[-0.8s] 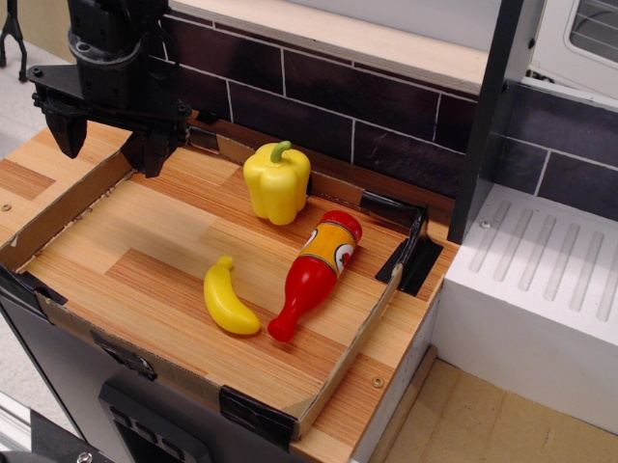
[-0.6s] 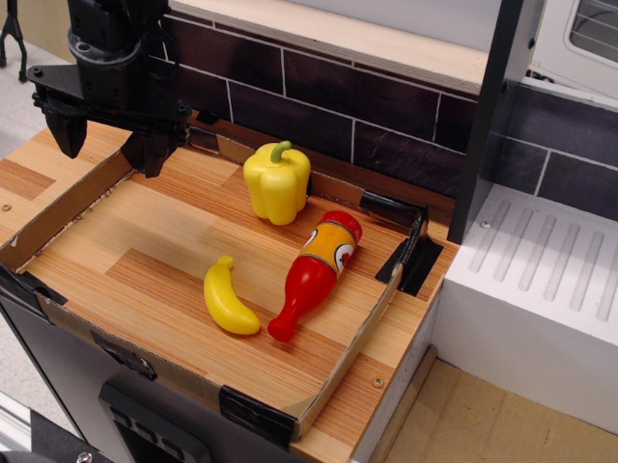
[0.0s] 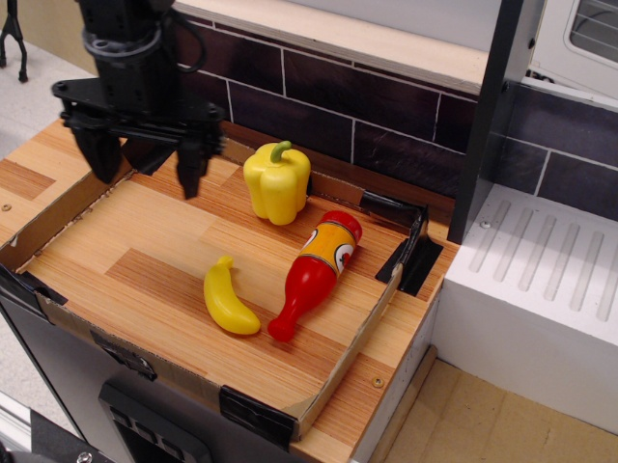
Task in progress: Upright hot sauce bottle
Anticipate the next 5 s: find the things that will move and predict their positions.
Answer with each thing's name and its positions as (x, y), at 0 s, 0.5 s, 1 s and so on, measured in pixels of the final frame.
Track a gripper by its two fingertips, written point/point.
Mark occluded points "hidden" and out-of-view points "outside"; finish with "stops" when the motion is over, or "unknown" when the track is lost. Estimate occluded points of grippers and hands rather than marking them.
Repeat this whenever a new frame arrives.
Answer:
red hot sauce bottle: (318, 269) (318, 269) (318, 269) (318, 269) (326, 273) (337, 282) (334, 267) (313, 252) (298, 267) (287, 292) (275, 319)
black robot gripper: (107, 182)/(190, 198) (179, 228)/(264, 252) (241, 276)/(322, 309) (257, 307)/(333, 340) (274, 327)/(334, 354) (286, 343)/(329, 360) (281, 330)/(315, 340) (256, 299)/(294, 308) (240, 290)/(280, 300) (233, 301)/(274, 311) (228, 318)/(270, 326)

